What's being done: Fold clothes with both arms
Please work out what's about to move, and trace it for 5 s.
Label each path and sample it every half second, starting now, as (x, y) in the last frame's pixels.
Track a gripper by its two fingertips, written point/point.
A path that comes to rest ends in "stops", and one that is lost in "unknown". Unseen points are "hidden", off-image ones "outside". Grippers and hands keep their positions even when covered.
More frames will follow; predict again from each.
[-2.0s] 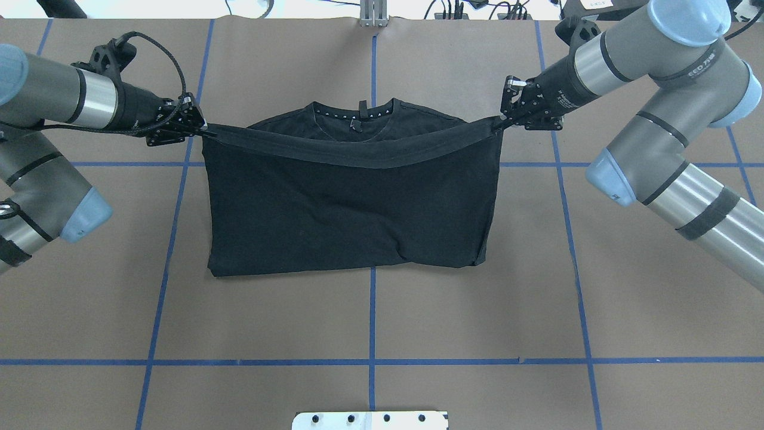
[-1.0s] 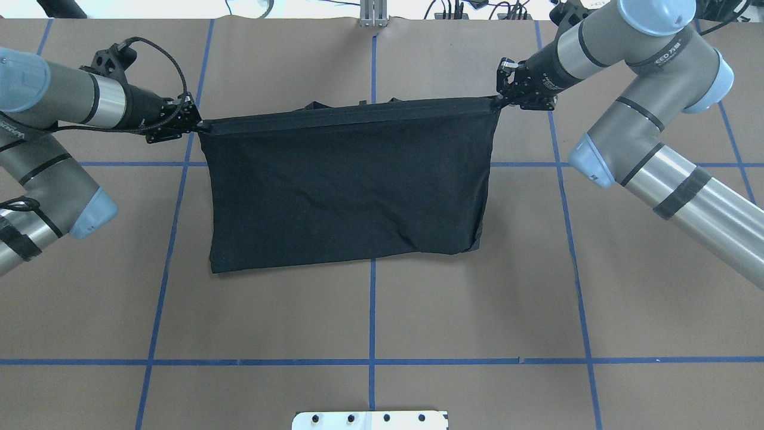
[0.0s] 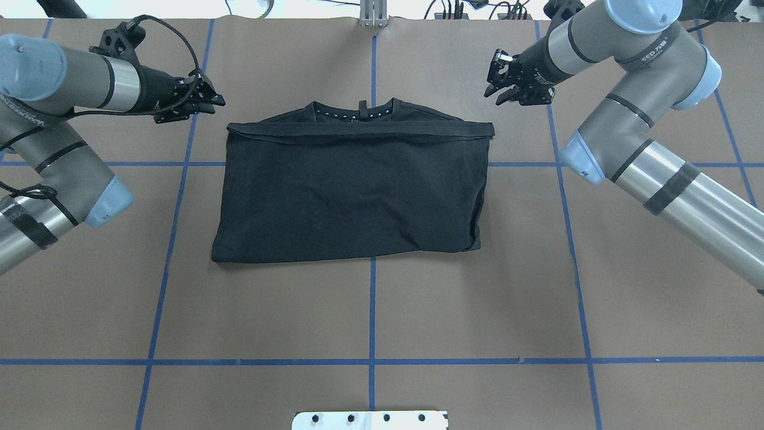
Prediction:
black t-shirt: (355, 185) (355, 185) (355, 185) (355, 185) (355, 185) (355, 185) (355, 185) (355, 189) (366, 224) (385, 277) (392, 296)
robot's left gripper: (216, 108)/(223, 103) (199, 111)/(228, 88) (200, 105)/(229, 80) (204, 98)/(234, 71) (205, 95)/(237, 67) (202, 98)/(233, 70) (197, 101)/(229, 73) (195, 102)/(227, 75) (189, 107)/(221, 80) (185, 116)/(216, 90) (194, 134)/(226, 110)
robot's right gripper: (488, 94)/(496, 100) (472, 96)/(504, 118) (457, 153)/(493, 174) (450, 210)/(487, 231) (462, 227)/(498, 247) (459, 234)/(493, 252) (469, 247)/(474, 250) (467, 251)/(467, 252) (473, 312)/(474, 313) (459, 417)/(459, 417) outside

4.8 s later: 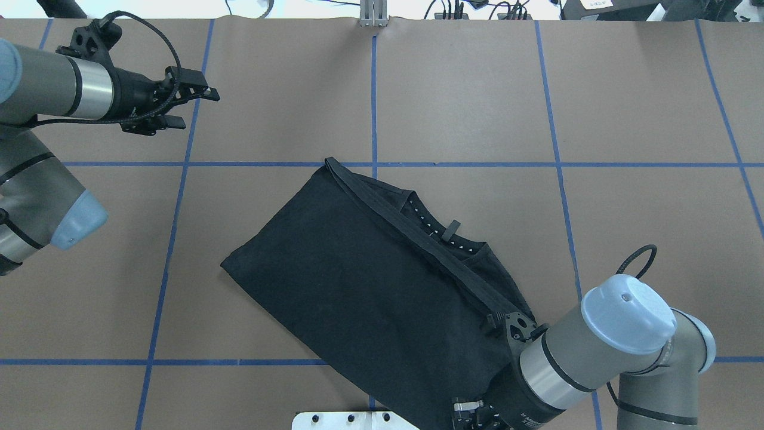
black t-shirt: (392, 296) (392, 296) (392, 296) (392, 296) (392, 296) (392, 296) (392, 296) (392, 296) (392, 296) (384, 279) (371, 252)
robot's left gripper: (186, 122)/(218, 97) (203, 165)/(236, 143) (209, 230)/(242, 208) (218, 259)/(252, 238) (217, 266)/(251, 246) (221, 272)/(253, 253) (228, 271)/(252, 257) (236, 267)/(244, 262) (234, 260)/(235, 260) (222, 209)/(222, 208) (253, 136)/(254, 135)
robot's right gripper: outside (429, 401)/(466, 411) (449, 287)/(492, 309) (459, 248)/(500, 272) (454, 242)/(495, 267) (455, 239)/(496, 265) (456, 237)/(497, 262) (457, 236)/(498, 262) (459, 234)/(499, 260) (461, 227)/(501, 254) (466, 217)/(505, 244)

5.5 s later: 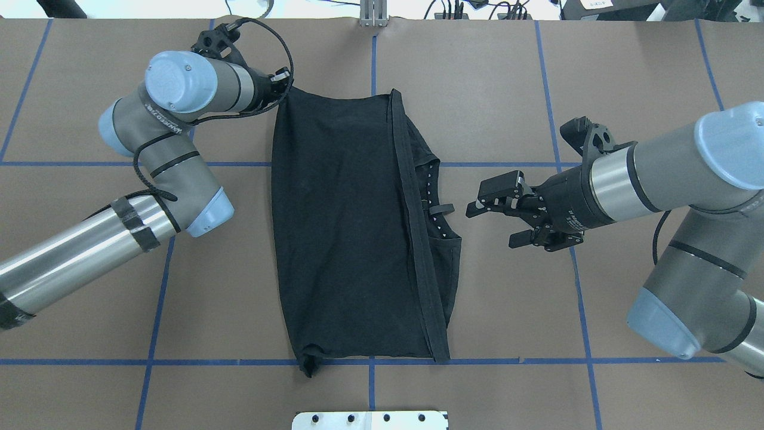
robot's left gripper: (284, 94)/(285, 94) (294, 75)/(296, 74) (278, 75)/(302, 57) (250, 78)/(282, 57) (196, 105)/(230, 90) (170, 124)/(204, 112) stops
robot's right gripper: (468, 212)/(508, 240) (470, 209)/(509, 237) (471, 202)/(510, 230) (456, 204)/(497, 222) (420, 229)/(467, 234) (393, 264)/(439, 263) (397, 282)/(441, 275) (401, 287)/(445, 278) (398, 292)/(442, 283) (399, 303)/(443, 294) (400, 312)/(444, 302)

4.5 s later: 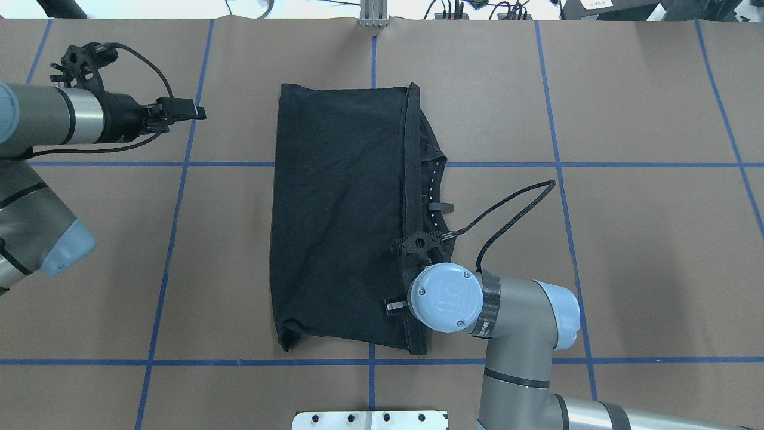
robot's right gripper: (399, 303)/(443, 293) (400, 312)/(444, 301) (403, 315)/(446, 305) (405, 317)/(449, 307) (415, 315)/(460, 304) (419, 315)/(464, 303) (405, 318)/(450, 306) (407, 331)/(452, 318) (412, 331)/(457, 318) (429, 316)/(473, 304) (457, 304)/(501, 291)

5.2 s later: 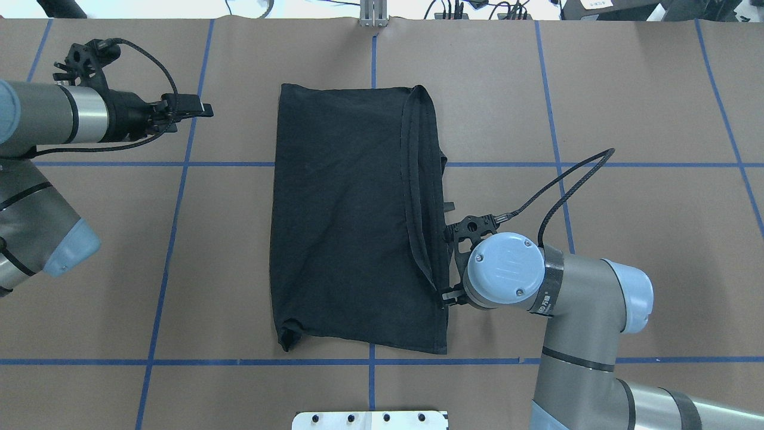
robot's right gripper: (454, 299)/(499, 287) (419, 281)/(465, 268) (406, 262)/(449, 249) (407, 262)/(450, 250) (413, 263)/(455, 251) (422, 254)/(464, 243) (437, 241)/(479, 230) (425, 237)/(468, 225) (415, 255)/(458, 242) (423, 258)/(465, 245) (438, 251)/(480, 239)

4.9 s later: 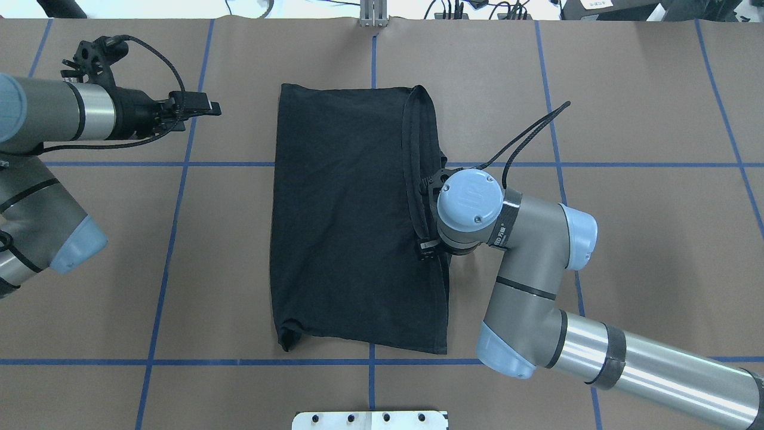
robot's left gripper: (186, 124)/(219, 110) (185, 124)/(219, 110) (185, 125)/(218, 111) (184, 126)/(217, 112) (184, 127)/(218, 113) (185, 127)/(218, 113) (186, 127)/(220, 113) (188, 128)/(221, 114) (189, 128)/(222, 113) (200, 121)/(233, 107) (227, 155)/(258, 137)
robot's right gripper: (435, 253)/(476, 241) (449, 242)/(491, 231) (435, 222)/(478, 211) (409, 203)/(451, 192) (409, 202)/(450, 191) (415, 206)/(455, 195) (424, 203)/(464, 193) (449, 196)/(488, 185) (452, 176)/(493, 167) (429, 165)/(472, 158) (429, 175)/(474, 173)

